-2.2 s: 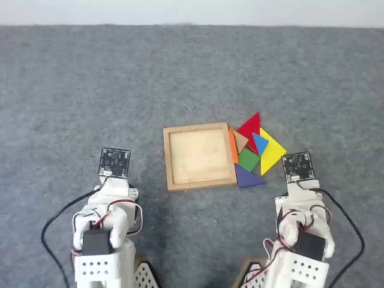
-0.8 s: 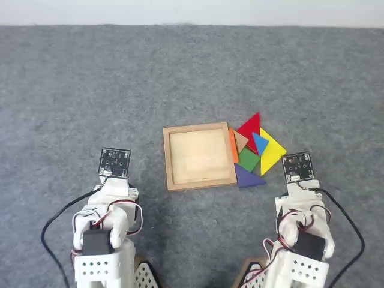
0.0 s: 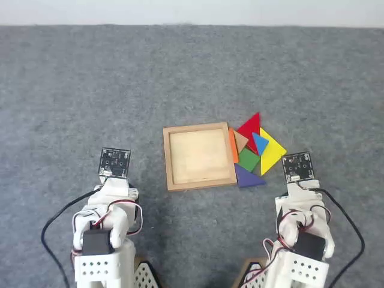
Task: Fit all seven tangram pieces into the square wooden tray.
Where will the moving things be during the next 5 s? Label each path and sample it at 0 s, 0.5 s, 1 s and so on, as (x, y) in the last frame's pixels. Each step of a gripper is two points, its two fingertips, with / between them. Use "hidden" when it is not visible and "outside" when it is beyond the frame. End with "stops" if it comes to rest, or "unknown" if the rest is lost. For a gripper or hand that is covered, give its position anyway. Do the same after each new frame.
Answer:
right gripper: (288, 193)/(293, 193) (288, 193)/(293, 193) (288, 194)/(292, 193) (288, 192)/(293, 191) (289, 185)/(294, 184) (286, 179)/(291, 178) (263, 151)/(270, 149) (260, 151)/(273, 147) (262, 153)/(280, 147) (260, 152)/(279, 145) (260, 151)/(279, 144)

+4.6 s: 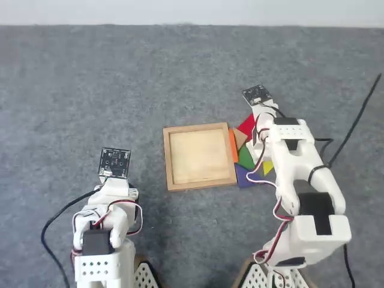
large yellow triangle: (271, 151) (272, 150) (274, 152) (277, 155) (278, 157) (277, 158) (275, 158) (273, 157) (271, 153) (267, 146) (266, 147)
large red triangle: (251, 130) (252, 128) (252, 128) (252, 128) (252, 128) (252, 128) (252, 128) (252, 128) (246, 124) (238, 118) (238, 118)
small blue triangle: hidden hidden (260, 144) (262, 145) (262, 146) (259, 147) (255, 148) (254, 147) (251, 146) stops
right gripper: (259, 152)/(279, 145) (260, 151)/(280, 143) (263, 151)/(283, 145) (268, 153)/(285, 148) (270, 153)/(286, 148) (271, 154)/(287, 149) (270, 155)/(287, 150) (265, 157)/(282, 151) (266, 155)/(279, 151) (264, 152)/(276, 147) (261, 149)/(275, 142)

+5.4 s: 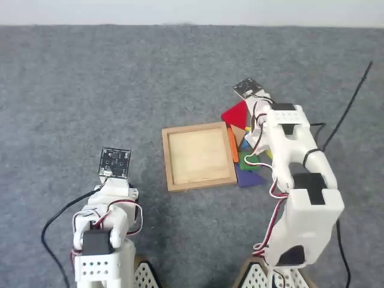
large yellow triangle: (266, 145) (268, 143) (273, 143) (279, 143) (249, 137) (220, 132) hidden hidden (196, 142) stops
right gripper: (261, 144)/(272, 137) (264, 142)/(270, 138) (269, 139)/(275, 136) (274, 137)/(280, 134) (244, 136)/(249, 132) (212, 137)/(215, 132) (195, 145)/(197, 139) (197, 142)/(198, 134) (201, 136)/(204, 128) (205, 144)/(209, 138) (212, 151)/(215, 147)

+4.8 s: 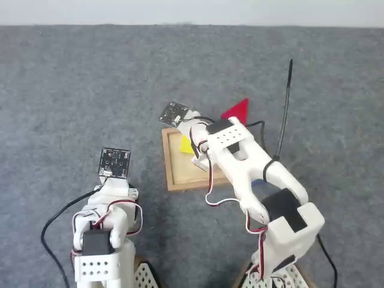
square wooden tray: (199, 157) (203, 153) (206, 150) (209, 147) (209, 147) (211, 143) stops
large yellow triangle: (196, 142) (197, 138) (199, 135) (201, 131) (201, 131) (203, 129) (203, 125) (205, 125) (208, 124) stops
large red triangle: (238, 118) hidden hidden hidden (248, 112) (250, 112) stops
medium purple triangle: (247, 178) hidden hidden hidden (257, 175) hidden hidden (259, 174) (259, 174) (259, 174) hidden
right gripper: (209, 155)/(213, 150) (215, 146)/(219, 141) (221, 137)/(225, 133) (227, 128)/(230, 124) (221, 142)/(224, 138) (220, 130)/(224, 127) (221, 123)/(225, 119) (204, 129)/(208, 126) (207, 129)/(211, 126) (209, 129)/(213, 126) (207, 147)/(211, 144)

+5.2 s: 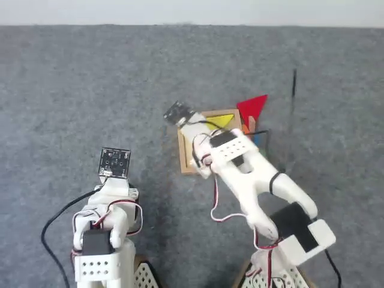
large red triangle: (252, 110) hidden hidden hidden hidden (250, 111) (247, 112) (253, 112) (251, 109) (212, 111) (190, 148)
small tan triangle: (252, 126) hidden hidden hidden hidden hidden hidden hidden hidden hidden (260, 131)
right gripper: (205, 160)/(209, 156) (218, 140)/(225, 137) (230, 121)/(240, 118) (238, 108)/(251, 105) (238, 104)/(254, 102) (239, 104)/(256, 103) (242, 110)/(255, 109) (250, 110)/(256, 110) (248, 107)/(254, 107) (209, 109)/(215, 108) (187, 145)/(193, 143)

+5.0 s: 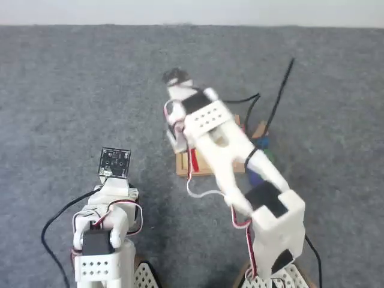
right gripper: (187, 145)/(193, 143) (184, 144)/(190, 142) (183, 142)/(189, 141) (182, 145)/(192, 143) (185, 141)/(199, 138) (189, 137)/(202, 134) (192, 143)/(202, 140) (196, 151)/(202, 148) (199, 155)/(204, 153) (196, 148)/(200, 146) (209, 137)/(214, 135)

